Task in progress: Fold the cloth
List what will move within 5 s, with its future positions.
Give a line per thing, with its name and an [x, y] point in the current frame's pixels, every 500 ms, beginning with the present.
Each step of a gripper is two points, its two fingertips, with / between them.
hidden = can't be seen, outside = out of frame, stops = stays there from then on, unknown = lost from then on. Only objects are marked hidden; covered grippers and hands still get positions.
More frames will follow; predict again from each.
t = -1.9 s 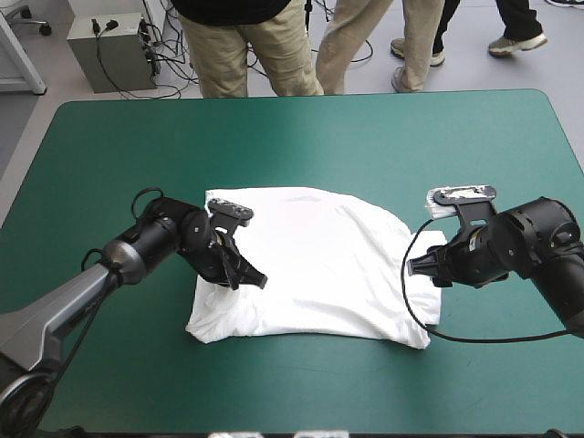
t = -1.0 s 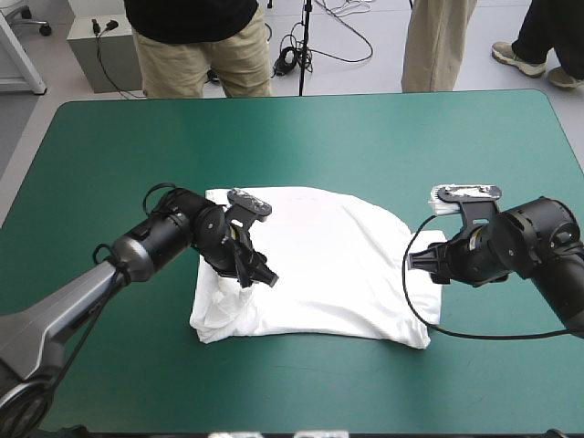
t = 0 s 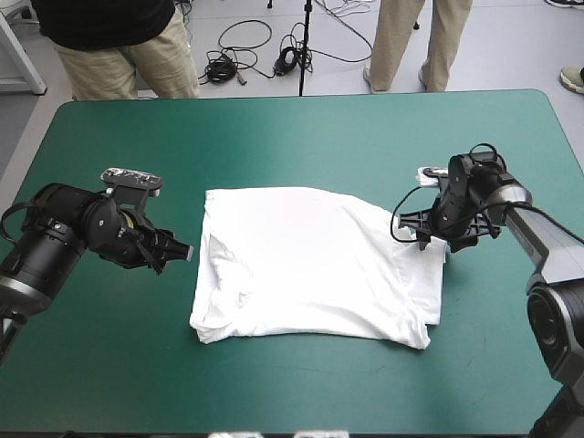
left gripper: [173, 254]/[161, 271] [173, 254]/[161, 271] [173, 254]/[161, 271] [174, 255]/[162, 272] [176, 255]/[163, 272] [177, 257]/[165, 274] [190, 280]/[178, 298] [206, 308]/[193, 326] [208, 317]/[198, 330] [210, 326]/[203, 334] [212, 335]/[208, 339]
right gripper: [423, 230]/[422, 250] [422, 243]/[423, 248] [417, 225]/[419, 230] [350, 246]/[352, 250] [331, 265]/[334, 272] [348, 232]/[356, 253] [388, 232]/[395, 258] [432, 241]/[436, 269] [425, 260]/[429, 287] [418, 279]/[423, 304] [411, 298]/[416, 321]

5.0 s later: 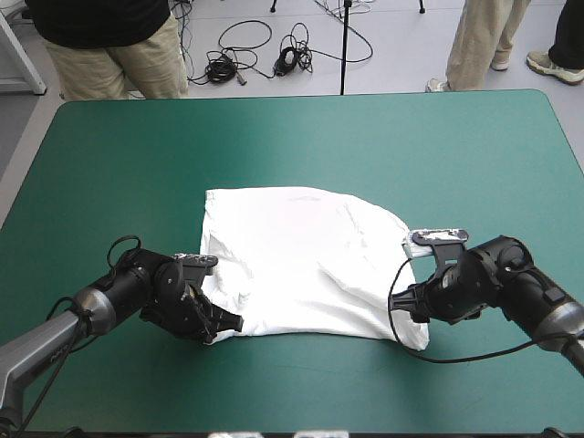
white cloth: [301, 265] [302, 265] [302, 250] [303, 227] [303, 216] stops
left gripper: [212, 335]/[208, 339] [212, 335]/[208, 339] [208, 292]/[204, 296] [205, 228]/[201, 231] [213, 196]/[209, 200] [227, 187]/[222, 191] [232, 179]/[214, 185] [259, 173]/[242, 183] [281, 193]/[269, 200] [303, 212]/[297, 217] [312, 220]/[308, 224]
right gripper: [411, 297]/[416, 321] [408, 330]/[411, 338] [407, 294]/[409, 299] [406, 224]/[409, 228] [403, 197]/[405, 202] [397, 192]/[399, 196] [394, 179]/[394, 197] [405, 165]/[406, 185] [405, 169]/[404, 190] [405, 174]/[401, 194] [393, 187]/[389, 204]

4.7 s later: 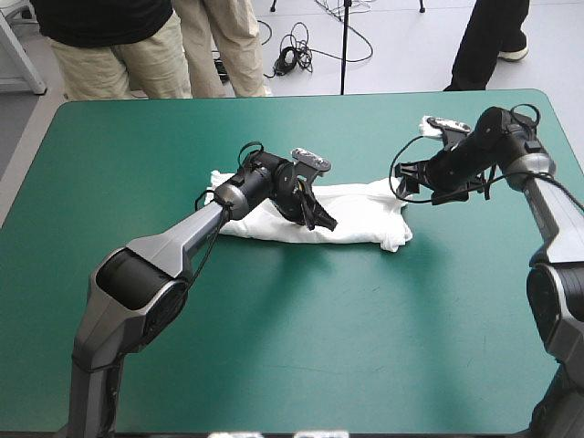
white cloth: [303, 213] [301, 213] [300, 210] [293, 207] [286, 206] [267, 202] [252, 204] [245, 205] [240, 204] stops
left gripper: [312, 220]/[308, 224] [312, 220]/[308, 224] [312, 220]/[308, 224] [274, 205]/[270, 208] [228, 186]/[223, 190] [167, 240]/[162, 245] [135, 277]/[131, 282] [131, 283]/[128, 287] stops
right gripper: [405, 175]/[401, 196] [385, 196]/[382, 209] [366, 203]/[365, 210] [353, 186]/[353, 192] [340, 176]/[340, 183] [299, 171]/[301, 177] [253, 179]/[255, 186] [254, 177]/[257, 189] [267, 172]/[271, 189] [274, 183]/[280, 203] [283, 205]/[286, 211]

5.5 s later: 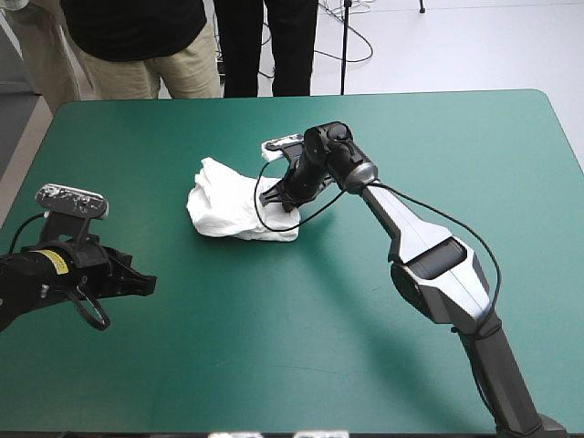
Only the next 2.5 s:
white cloth: [241, 205] [319, 215] [434, 226] [509, 239] [525, 246] [526, 247]
right gripper: [286, 206]/[288, 211] [365, 217]/[367, 223] [483, 242]/[486, 247] [558, 265]/[560, 270] [565, 254]/[560, 269] [556, 228]/[550, 251]

